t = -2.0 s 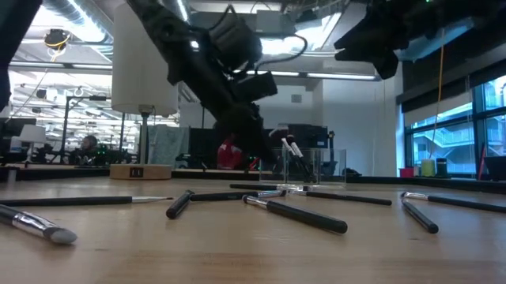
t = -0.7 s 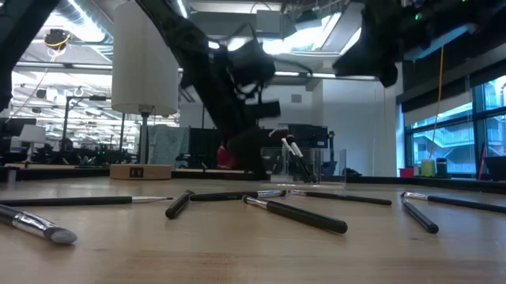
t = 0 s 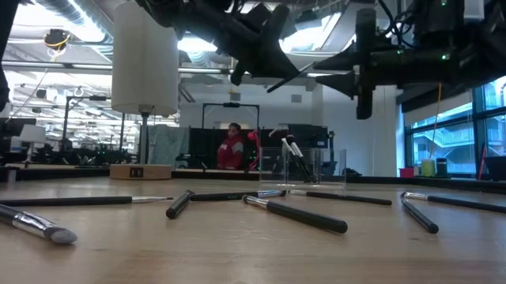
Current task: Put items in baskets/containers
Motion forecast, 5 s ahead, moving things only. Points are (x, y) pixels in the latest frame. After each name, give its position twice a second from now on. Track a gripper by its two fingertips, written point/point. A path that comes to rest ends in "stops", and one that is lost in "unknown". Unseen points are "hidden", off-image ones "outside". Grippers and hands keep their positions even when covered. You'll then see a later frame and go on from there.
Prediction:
slim black makeup brush: (291, 77) (290, 77) (293, 80) (290, 97) (291, 112) (303, 131) (316, 149) (321, 157) stops
robot's left gripper: (296, 76)/(297, 74) (297, 75)/(299, 73) (301, 70)/(303, 68) (283, 96)/(288, 93) (262, 119)/(267, 118) (241, 126)/(246, 128) (241, 126)/(246, 127) (242, 126)/(246, 126) (209, 138)/(211, 140) (247, 131)/(252, 132) (258, 166)/(262, 168)
robot's right gripper: (312, 68)/(314, 78) (302, 60)/(303, 70) (299, 64)/(301, 70) (293, 87)/(294, 88) (290, 83)/(292, 83) (304, 104)/(305, 105) (305, 127)/(306, 127) (315, 134)/(320, 135) (299, 74)/(303, 85) (327, 14)/(321, 28) (324, 17)/(320, 29)

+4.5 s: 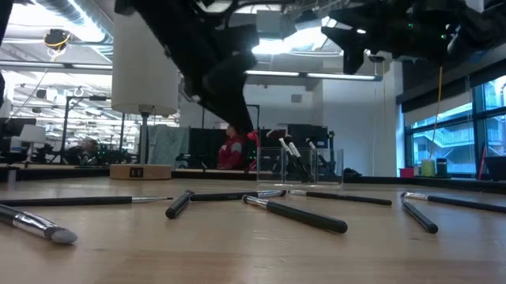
black makeup brush with silver ferrule: (238, 196) (238, 196) (238, 196) (238, 196) (238, 196) (238, 196) (238, 196) (237, 195) (238, 184) (243, 158) (275, 135)
robot's left gripper: (247, 131)/(252, 132) (258, 166)/(262, 168) (259, 139)/(263, 139) (256, 138)/(261, 139) (251, 165)/(255, 167) (227, 149)/(230, 147) (263, 161)/(268, 160) (265, 186)/(270, 187) (259, 205)/(264, 206) (268, 170)/(269, 170) (316, 68)/(318, 67)
robot's right gripper: (327, 14)/(321, 28) (324, 17)/(320, 29) outside/(325, 4) (321, 61)/(325, 67) (352, 46)/(356, 51) (354, 41)/(358, 47) (353, 38)/(357, 44) stops

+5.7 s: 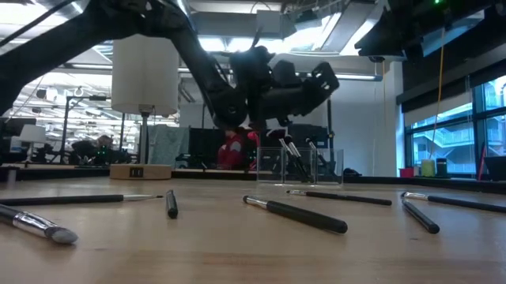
black makeup brush with silver ferrule: (329, 104) (324, 109) (320, 114) (319, 123) (324, 139) (329, 155) (330, 160) stops
robot's left gripper: (330, 93)/(331, 92) (320, 99)/(322, 99) (318, 103)/(319, 102) (333, 110)/(334, 110) (330, 118)/(332, 118) (325, 120)/(331, 120) (322, 97)/(334, 98) (325, 110)/(330, 109) (328, 119)/(338, 118) (278, 96)/(284, 99) (214, 110)/(218, 110)
robot's right gripper: (355, 47)/(359, 53) (355, 46)/(359, 52) (355, 45)/(359, 51) (354, 43)/(358, 50) (355, 46)/(359, 51) (356, 47)/(360, 53) (356, 48)/(360, 54) (355, 47)/(360, 53) (355, 45)/(359, 51) (360, 62)/(365, 68) (333, 73)/(338, 80)

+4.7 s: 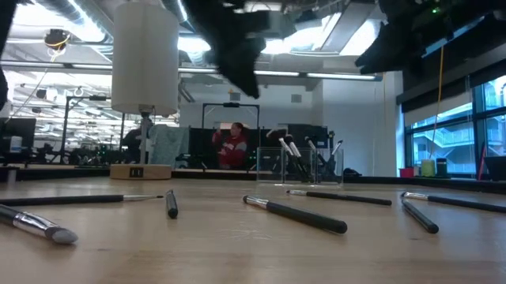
robot's left gripper: (251, 96)/(257, 98) (205, 117)/(209, 118) (202, 131)/(206, 132) (202, 131)/(206, 132) (201, 131)/(205, 133) (201, 134)/(205, 135) (173, 154)/(175, 153) (153, 140)/(153, 139) (148, 149)/(149, 149) (154, 147)/(155, 148) (147, 143)/(148, 143)
robot's right gripper: (356, 65)/(360, 72) (314, 78)/(319, 85) (300, 75)/(304, 83) (300, 75)/(304, 83) (300, 75)/(304, 83) (300, 75)/(304, 82) (300, 74)/(304, 82) (295, 58)/(298, 66) (293, 56)/(296, 63) (294, 59)/(298, 65) (289, 46)/(293, 53)

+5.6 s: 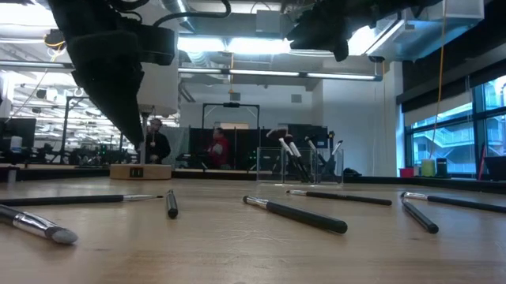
black angled makeup brush: (172, 204) (172, 204) (172, 204) (172, 204) (172, 204) (171, 204) (170, 204) (192, 204) (237, 201) (250, 195) (259, 164)
thick black makeup brush: (295, 214) (295, 214) (295, 214) (295, 214) (295, 214) (295, 214) (294, 214) (296, 214) (362, 211) (417, 209) (440, 209)
black-handled makeup brush: (418, 215) (418, 215) (418, 215) (418, 215) (418, 215) (418, 215) (418, 215) (418, 215) (420, 215) (470, 218) (499, 214)
thin black makeup brush: (339, 197) (339, 197) (339, 197) (339, 197) (339, 197) (339, 197) (339, 197) (339, 197) (339, 197) (348, 195) (355, 195)
robot's left gripper: (138, 144)/(139, 143) (114, 181)/(113, 184) (149, 174)/(149, 174) (181, 163)/(183, 163) (176, 154)/(178, 159) (161, 137)/(164, 140) (153, 143)/(156, 145) (148, 145)/(151, 147) stops
robot's right gripper: (287, 39)/(290, 46) (287, 37)/(290, 44) (286, 37)/(290, 44) (289, 45)/(293, 51) (319, 110)/(326, 116) (267, 128)/(277, 138) (170, 173)/(188, 178) (171, 208)/(189, 207) (210, 218)/(213, 218) (215, 212)/(217, 212) (220, 168)/(222, 168)

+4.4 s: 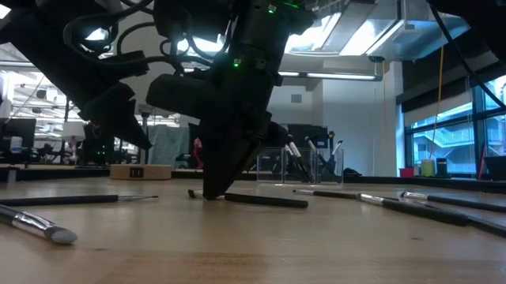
black angled makeup brush: (248, 200) (255, 177) (277, 114) (323, 91) (335, 105) (328, 129) (320, 147) (316, 154) stops
thick black makeup brush: (412, 209) (440, 209) (440, 209) (422, 209) (403, 209) (383, 209) (363, 210) (339, 210) (311, 210) (282, 211) (250, 212)
black-handled makeup brush: (463, 219) (498, 215) (501, 214) (494, 213) stops
robot's right gripper: (216, 218)/(219, 217) (220, 179)/(221, 178) (249, 110)/(251, 110) (315, 71)/(316, 71) (335, 88)/(337, 89) (325, 114)/(326, 114) (321, 113)/(329, 116) (322, 131)/(327, 134) (279, 153)/(286, 157) (269, 194)/(278, 196) (253, 193)/(272, 200)

